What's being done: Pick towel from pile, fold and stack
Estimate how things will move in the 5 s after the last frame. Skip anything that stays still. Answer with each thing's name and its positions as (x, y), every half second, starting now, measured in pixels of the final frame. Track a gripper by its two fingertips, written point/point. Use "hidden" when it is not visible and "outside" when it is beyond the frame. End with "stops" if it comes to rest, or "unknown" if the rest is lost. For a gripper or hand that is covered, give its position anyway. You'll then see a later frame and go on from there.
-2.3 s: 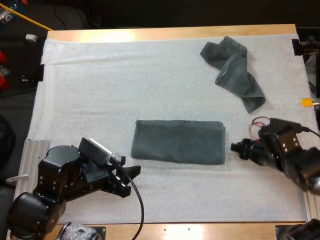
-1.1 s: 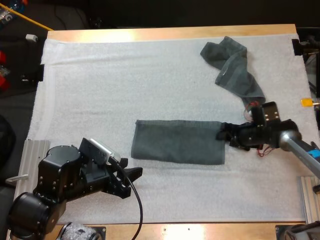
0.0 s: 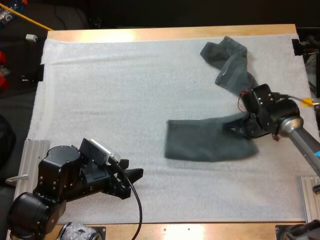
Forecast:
dark grey towel: (210, 139) (207, 140) (204, 141) (202, 141) stops
robot's left gripper: (130, 164)/(143, 169) (130, 164)/(143, 169) (130, 166)/(143, 172) (129, 168)/(142, 173) (129, 168)/(142, 173) (129, 168)/(142, 173) (129, 168)/(142, 173) (131, 165)/(145, 170) (140, 144)/(159, 149) (155, 134)/(172, 134) (167, 138)/(183, 133)
robot's right gripper: (249, 128)/(250, 128) (239, 128)/(240, 128) (202, 133)/(202, 133) (192, 134)/(194, 134) (176, 131)/(193, 128) (186, 142)/(205, 135) (203, 160)/(224, 148) (225, 151)/(251, 142) (227, 149)/(253, 141) (227, 150)/(253, 141) (227, 155)/(252, 145)

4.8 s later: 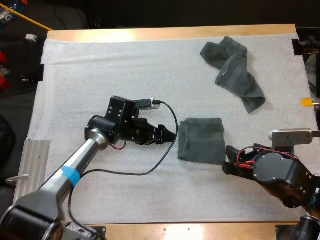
dark grey towel: (202, 141) (202, 141) (202, 141) (202, 141) (203, 141) (192, 141) (135, 139) (94, 145) (86, 145) (79, 145) (80, 145)
robot's left gripper: (164, 136)/(180, 132) (175, 143)/(191, 139) (174, 138)/(190, 133) (178, 146)/(193, 140) (194, 149)/(209, 143) (191, 150)/(192, 150) (115, 140)/(116, 139) (79, 145)/(80, 145) (56, 141)/(74, 138) (73, 129)/(91, 124) (81, 129)/(98, 123)
robot's right gripper: (227, 151)/(253, 142) (226, 155)/(251, 146) (234, 149)/(259, 140) (234, 149)/(258, 140) (234, 149)/(258, 140) (234, 150)/(258, 140) (233, 150)/(257, 141) (230, 153)/(254, 143) (229, 154)/(253, 144) stops

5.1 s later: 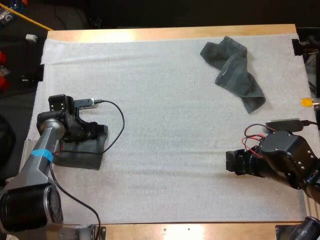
robot's left gripper: (82, 130)/(99, 125) (71, 139)/(90, 134) (77, 157)/(95, 152) (74, 129)/(93, 123) (80, 123)/(98, 118) (84, 126)/(102, 123) (87, 124)/(107, 124) (73, 143)/(96, 144) (69, 180)/(93, 184) (69, 211)/(93, 214) (69, 209)/(93, 213)
robot's right gripper: (228, 155)/(251, 145) (227, 152)/(249, 142) (225, 154)/(248, 143) (224, 152)/(247, 141) (220, 127)/(243, 118) (259, 106)/(285, 101) (304, 114)/outside (316, 134)/outside outside (314, 197)/outside (317, 195)/outside

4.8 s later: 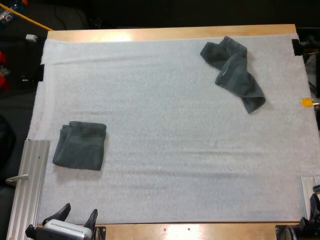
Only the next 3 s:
robot's left gripper: (69, 210)/(94, 214) (64, 197)/(90, 201) (70, 178)/(94, 182) (77, 176)/(99, 179) (77, 175)/(100, 179) (81, 176)/(103, 180) (81, 176)/(103, 180)
robot's right gripper: (314, 200)/outside outside outside (309, 168)/outside (306, 171)/outside stops

